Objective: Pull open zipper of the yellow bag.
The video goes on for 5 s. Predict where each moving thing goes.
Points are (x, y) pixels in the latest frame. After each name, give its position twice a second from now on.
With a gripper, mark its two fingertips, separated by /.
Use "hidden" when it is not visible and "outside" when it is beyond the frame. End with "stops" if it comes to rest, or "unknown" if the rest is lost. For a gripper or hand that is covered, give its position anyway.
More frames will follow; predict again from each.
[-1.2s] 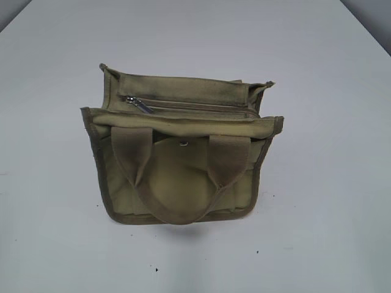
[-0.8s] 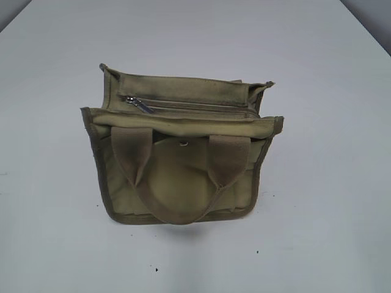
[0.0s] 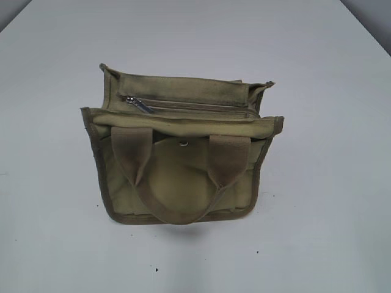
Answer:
robot's left gripper: outside outside outside (18, 79)/(34, 65) (106, 81)/(121, 68) (125, 97)/(140, 83) (143, 85)/(145, 83) (147, 76)/(148, 75) (147, 78)/(148, 77) (149, 78)/(151, 77) (150, 75)/(151, 74)
robot's right gripper: outside outside outside outside (265, 136)/(281, 114) (172, 110)/(187, 88) (134, 97)/(147, 75) (141, 103)/(149, 87) (151, 111)/(152, 109) (206, 116)/(206, 116) (296, 99)/(296, 98)

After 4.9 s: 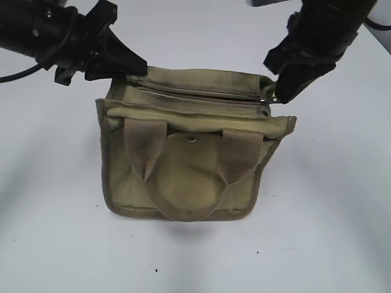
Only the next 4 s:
robot's left gripper: (150, 76)/(151, 75) (143, 79)/(149, 74) (4, 64)/(31, 62) outside outside stops
robot's right gripper: (283, 102)/(283, 102) (281, 90)/(292, 87) (340, 111)/(372, 98) outside outside outside outside outside outside

